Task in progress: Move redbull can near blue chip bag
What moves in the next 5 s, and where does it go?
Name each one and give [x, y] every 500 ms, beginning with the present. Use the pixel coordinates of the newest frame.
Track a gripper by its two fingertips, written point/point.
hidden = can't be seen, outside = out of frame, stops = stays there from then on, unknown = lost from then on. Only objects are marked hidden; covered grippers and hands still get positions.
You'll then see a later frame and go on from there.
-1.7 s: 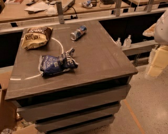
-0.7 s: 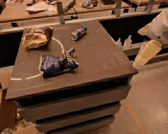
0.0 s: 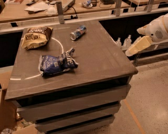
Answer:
robot gripper: [127, 54]/[137, 30] [117, 46]/[131, 27] [114, 44]/[129, 26] [111, 45]/[127, 27] [106, 46]/[120, 28] [100, 47]/[112, 28] [94, 45]/[107, 27] [90, 42]/[103, 25] [87, 40]/[100, 24] [84, 39]/[96, 24] [82, 38]/[93, 25]

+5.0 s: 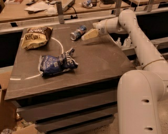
Red Bull can: [78, 33] [78, 33] [75, 34] [72, 36] stops
robot gripper: [82, 38]/[93, 25] [81, 38]/[90, 25] [80, 36]/[85, 28] [79, 35]/[82, 30] [79, 35]/[82, 30] [85, 32]/[86, 29] [86, 30]/[87, 28] [83, 32]/[85, 27] [76, 37]/[81, 25] [76, 39]/[78, 22] [76, 41]/[76, 20]

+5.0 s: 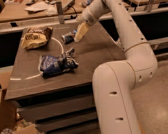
robot gripper: [76, 41]/[76, 20] [76, 41]/[76, 19] [76, 41]/[74, 19] [75, 41]/[73, 19] [75, 42]/[71, 19] [74, 41]/[72, 19] [74, 42]/[72, 20] [74, 43]/[72, 23] [72, 44]/[71, 28] [71, 45]/[70, 33] [71, 44]/[70, 35]

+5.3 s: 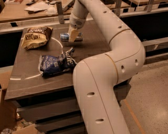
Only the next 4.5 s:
Red Bull can: [71, 37] [70, 40] [68, 44] [66, 47] [65, 49] [66, 51] [66, 53] stops
blue chip bag: [58, 64] [58, 64] [58, 64] [58, 64] [58, 64] [58, 66] stops
robot gripper: [71, 42]/[70, 35] [69, 44]/[68, 38] [66, 49]/[66, 42] [65, 52]/[65, 45] [64, 54]/[64, 47] [65, 57]/[64, 42] [66, 59]/[65, 37] [68, 57]/[69, 34] [74, 53]/[79, 29] [82, 48]/[91, 25]

